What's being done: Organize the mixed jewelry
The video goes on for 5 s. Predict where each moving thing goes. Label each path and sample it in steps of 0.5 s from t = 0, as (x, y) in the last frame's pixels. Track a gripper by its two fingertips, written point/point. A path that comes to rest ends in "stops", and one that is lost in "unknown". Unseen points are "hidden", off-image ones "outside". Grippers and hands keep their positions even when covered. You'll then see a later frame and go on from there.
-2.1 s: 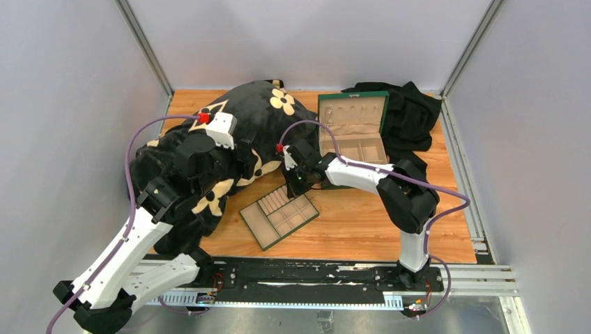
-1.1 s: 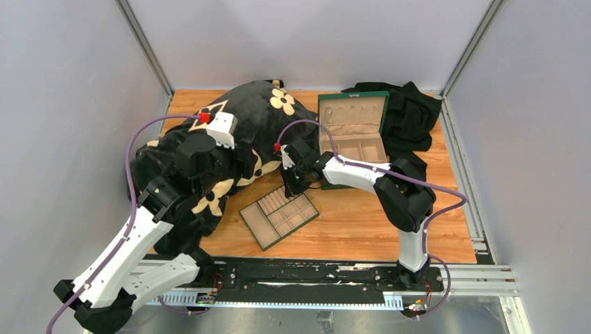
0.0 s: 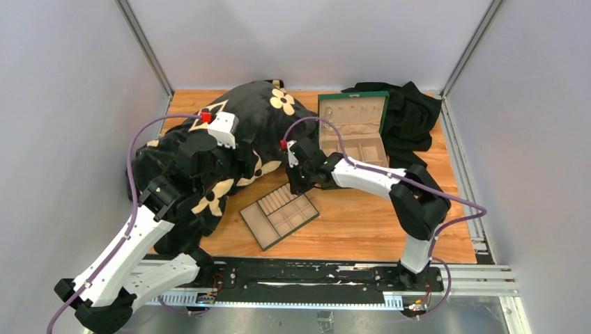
robot's left gripper: (233, 150)/(257, 156) (235, 151)/(259, 156) (245, 155)/(268, 161) (245, 155)/(268, 160) (245, 155)/(268, 160) (246, 155)/(269, 160) (246, 154)/(269, 160) (245, 154)/(268, 160) (247, 156)/(269, 162) (254, 162)/(276, 168) (254, 161)/(276, 167)
robot's right gripper: (291, 192)/(293, 191) (316, 194)/(321, 192) (325, 206)/(331, 204) (319, 205)/(326, 203) (323, 204)/(329, 203) (335, 208)/(340, 206) (331, 208)/(337, 207) (331, 210)/(334, 209) (334, 210)/(334, 210) (334, 210)/(336, 210) (329, 212)/(333, 211)

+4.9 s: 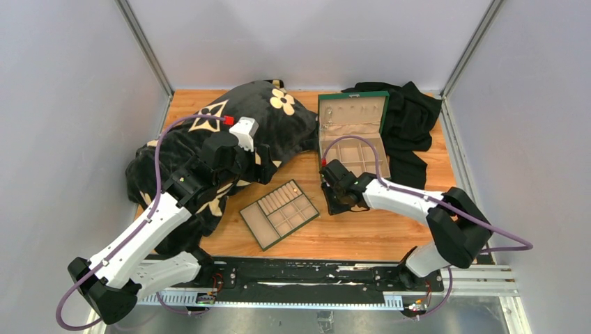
robot's left gripper: (255, 161)/(276, 167) (255, 162)/(276, 167) (256, 163)/(277, 168) (271, 176)/(290, 178) (292, 193)/(306, 190) (307, 195)/(317, 192) (310, 197)/(319, 194) (316, 198)/(322, 196) (320, 198)/(323, 197) stops
robot's right gripper: (330, 211)/(334, 210) (328, 213)/(329, 213) (328, 211)/(328, 210) (319, 203)/(320, 203) stops

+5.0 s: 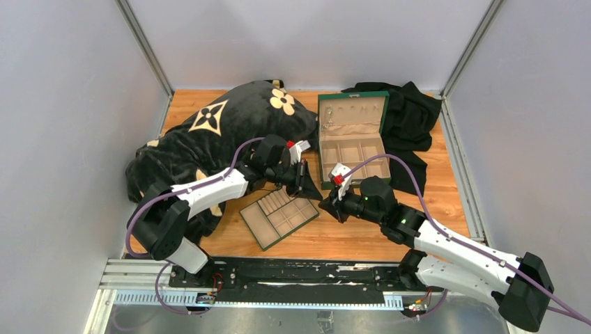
robot's left gripper: (322, 199)/(322, 199) (323, 198)/(323, 198) (321, 196)/(321, 196) (316, 194)/(316, 194) (313, 192)/(313, 192) stops
robot's right gripper: (320, 203)/(320, 203) (320, 201)/(320, 201) (320, 200)/(325, 195) (325, 184)/(330, 181) (320, 195)/(322, 191) (318, 197)/(319, 195) (316, 197)/(316, 196) stops

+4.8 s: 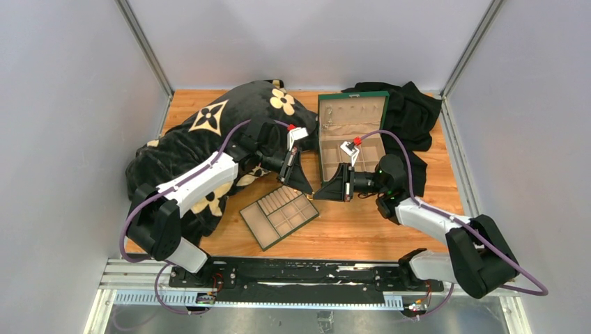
gold ring: (310, 197) (312, 187) (313, 176) (312, 167) (309, 163) (308, 161) (307, 161) (307, 160) (307, 160) (306, 160) hidden
robot's left gripper: (312, 192)/(312, 192) (304, 180)/(309, 181) (297, 159)/(304, 161) (298, 161)/(305, 161) (301, 165)/(306, 164) (305, 162)/(307, 162) (305, 163)/(307, 162) (305, 161)/(307, 161) (304, 160)/(305, 159) (302, 161)/(303, 161) (269, 175)/(270, 175)
robot's right gripper: (313, 196)/(313, 196) (315, 189)/(315, 189) (316, 176)/(316, 176) (314, 168)/(314, 168) (309, 162)/(309, 162) (308, 161)/(308, 161) (308, 161)/(308, 161) (308, 161)/(308, 161) (308, 160)/(308, 160) (308, 162)/(307, 162) (337, 165)/(355, 166)

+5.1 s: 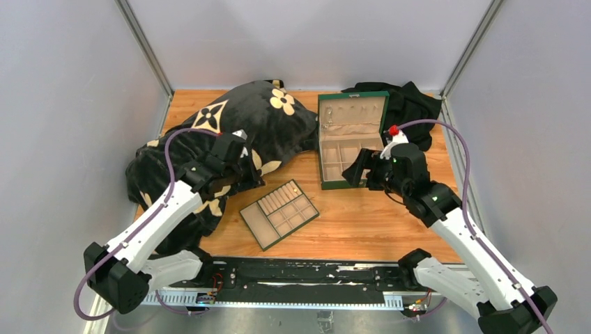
robot's left gripper: (262, 183)/(263, 183) (268, 193)/(270, 192) (271, 200)/(273, 200) (267, 205)/(268, 204) (265, 207)/(266, 207) (266, 206)/(268, 205) (270, 203)/(271, 202) (269, 204)/(270, 203) (267, 206)/(268, 205) stops
robot's right gripper: (344, 173)/(366, 174) (360, 190)/(385, 190) (359, 192)/(383, 191) (357, 194)/(381, 193) stops

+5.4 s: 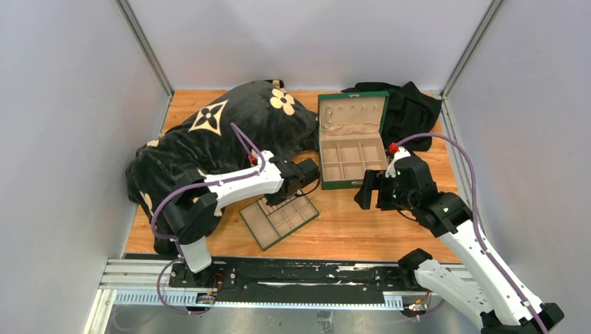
robot's left gripper: (269, 199)/(274, 196) (270, 200)/(271, 199) (269, 204)/(269, 204) (269, 205)/(269, 205) (269, 206)/(270, 206) (275, 192)/(277, 191) (291, 188)/(291, 188) (285, 196)/(286, 196) (288, 194)/(288, 194) (286, 188)/(288, 188) (254, 188)/(260, 186)
robot's right gripper: (356, 197)/(379, 196) (355, 197)/(378, 196) (354, 198)/(378, 197) (354, 199)/(378, 198) (354, 199)/(378, 198) (354, 199)/(378, 198) (355, 200)/(378, 199) (355, 200)/(378, 199) (355, 200)/(378, 199) (355, 200)/(378, 199) (342, 210)/(366, 202)

